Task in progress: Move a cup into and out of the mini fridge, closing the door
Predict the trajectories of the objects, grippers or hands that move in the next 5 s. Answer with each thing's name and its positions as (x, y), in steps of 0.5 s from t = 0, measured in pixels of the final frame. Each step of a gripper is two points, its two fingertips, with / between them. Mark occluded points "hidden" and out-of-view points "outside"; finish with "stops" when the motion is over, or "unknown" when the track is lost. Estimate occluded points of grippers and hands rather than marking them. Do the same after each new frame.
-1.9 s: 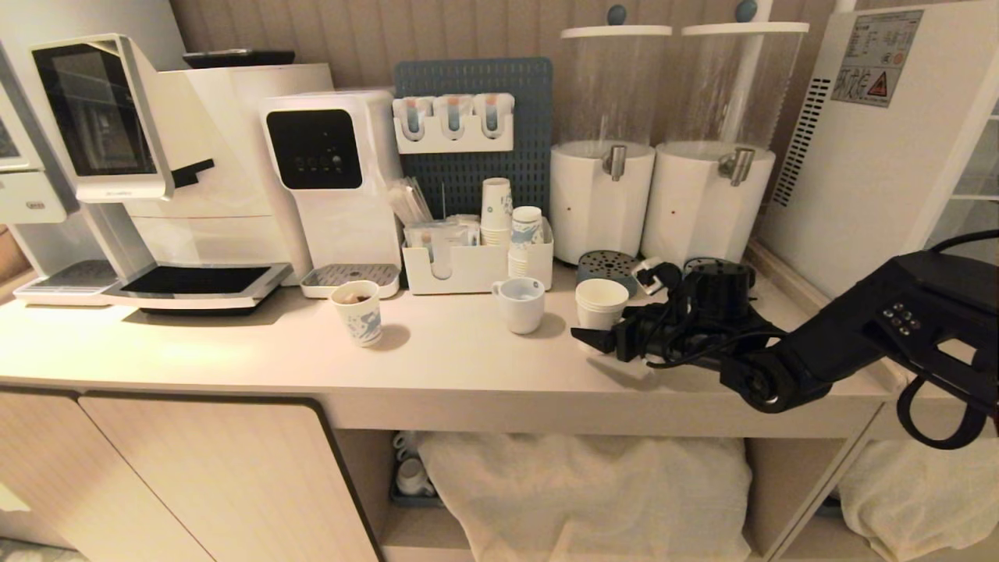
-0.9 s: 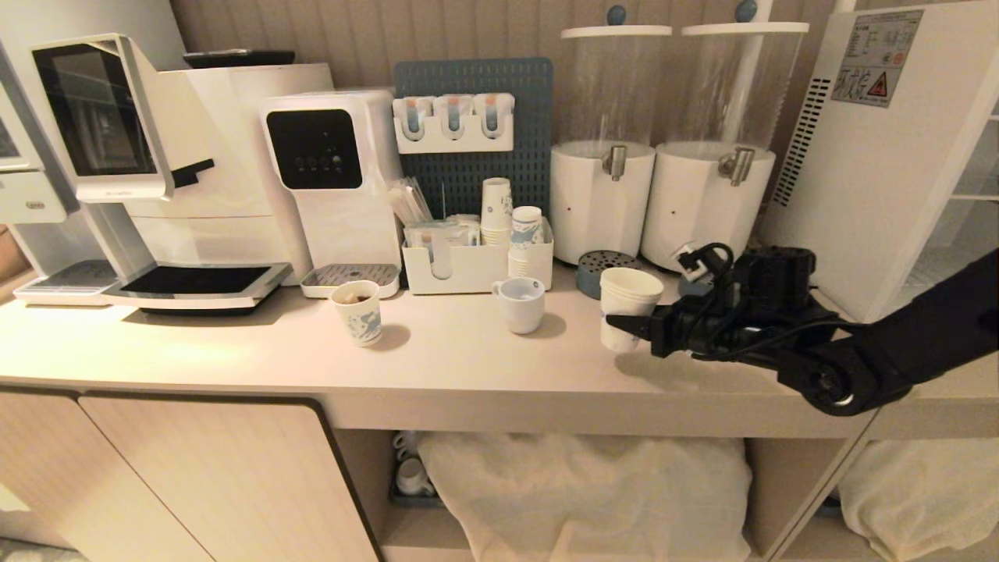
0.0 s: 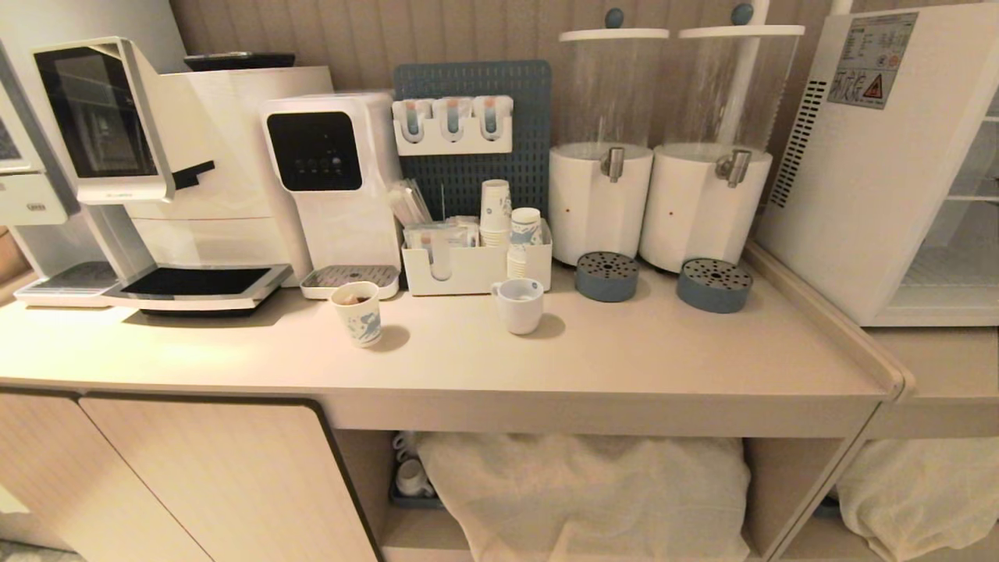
mini fridge glass door: hidden hidden hidden hidden hidden (987, 325) (972, 314) stops

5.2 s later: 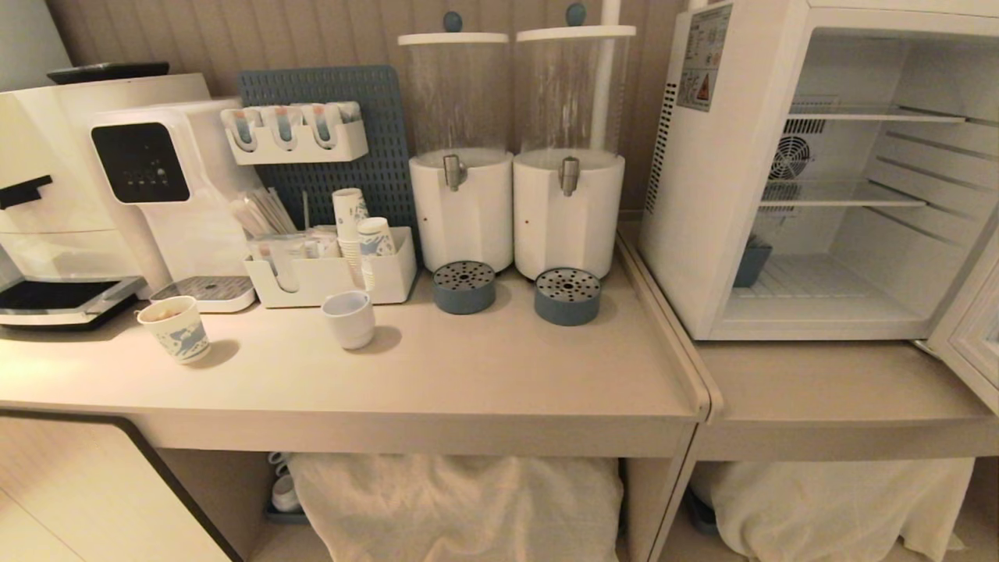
white paper cup with blue print: hidden hidden (865, 250) (850, 254) (832, 259) stops
robot's right gripper: outside (863, 192)/(910, 200) (849, 245)/(889, 254) (820, 271)/(855, 278) (804, 278)/(838, 284) (793, 292)/(838, 300) (798, 282)/(859, 292) (852, 284)/(915, 294) (988, 365)/(989, 365) outside outside

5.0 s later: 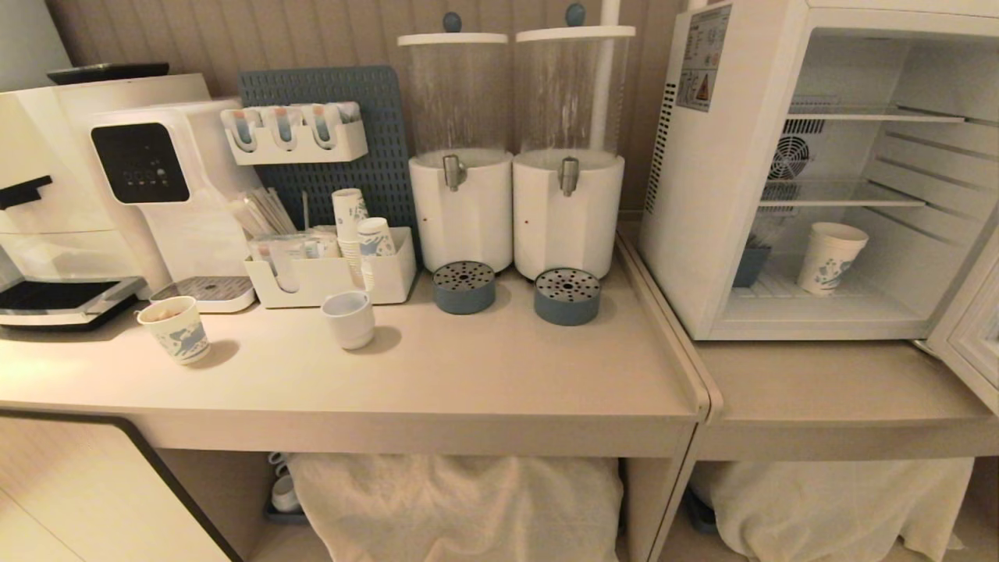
white paper cup with blue print: (832, 258) (832, 258) (832, 258) (803, 243) (788, 235) (776, 236) (724, 237) (671, 239) (619, 240) (586, 240) (578, 240)
mini fridge glass door: (971, 322) (971, 322) (971, 322) (961, 290) (952, 278) (946, 275) (923, 262) (894, 259) (856, 259) (815, 259) (794, 258)

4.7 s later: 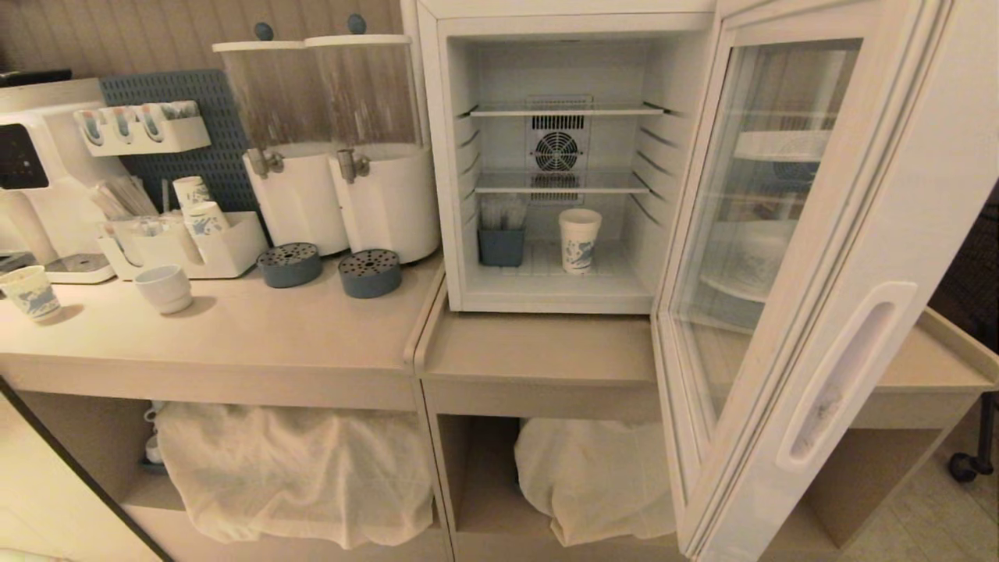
mini fridge glass door: (796, 259) (792, 258) (791, 258) (791, 258) (791, 258) (791, 258) (669, 244) (583, 192) (569, 177) stops
robot's right gripper: outside outside outside outside (948, 305)/(948, 304) (845, 304)/(845, 304) (699, 293)/(699, 293) (621, 189)/(623, 189) (571, 212)/(572, 212) (613, 229)/(614, 229) (965, 129)/(967, 131)

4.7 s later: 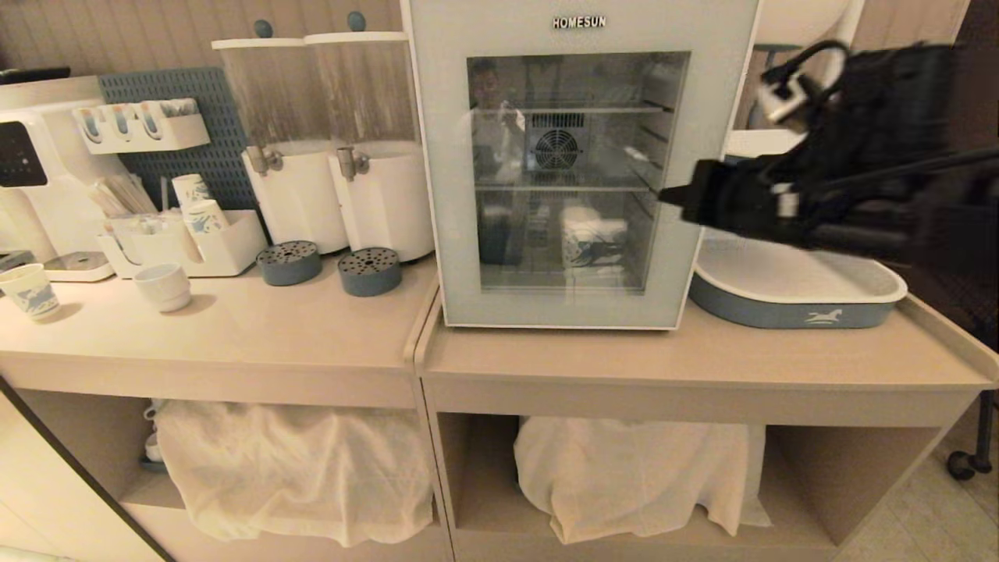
robot's right gripper: (670, 203)/(672, 203) (868, 9)/(868, 11) outside outside outside stops

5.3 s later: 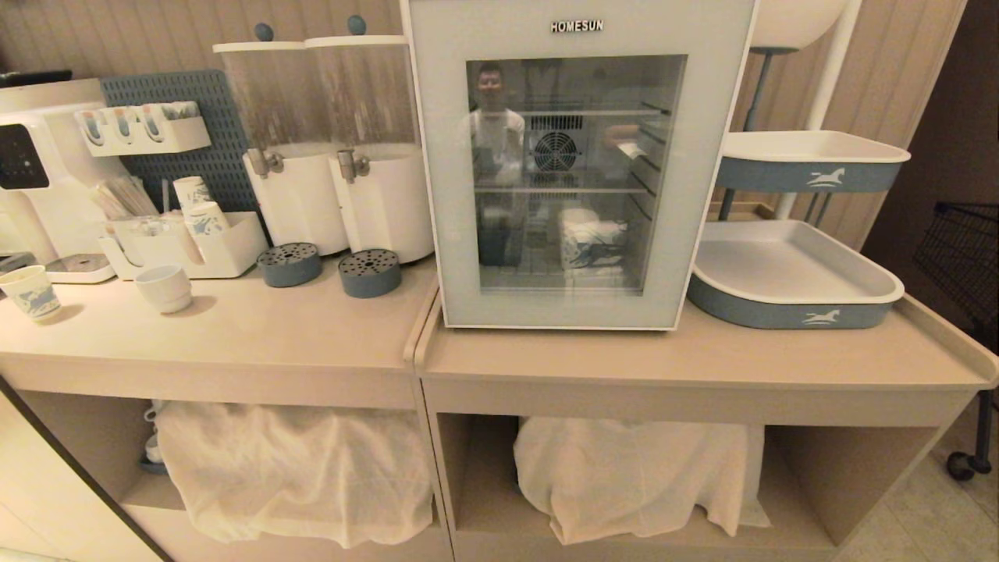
white paper cup with blue print: (578, 240) (578, 240) (578, 241) (582, 248) (586, 254) (589, 261) (593, 269) stops
mini fridge glass door: (570, 170) (570, 170) (570, 171) (575, 176) (580, 180) (585, 185) (591, 191) stops
robot's left gripper: outside outside outside outside outside outside outside outside outside (59, 353)/(61, 354) (190, 278)/(230, 268)

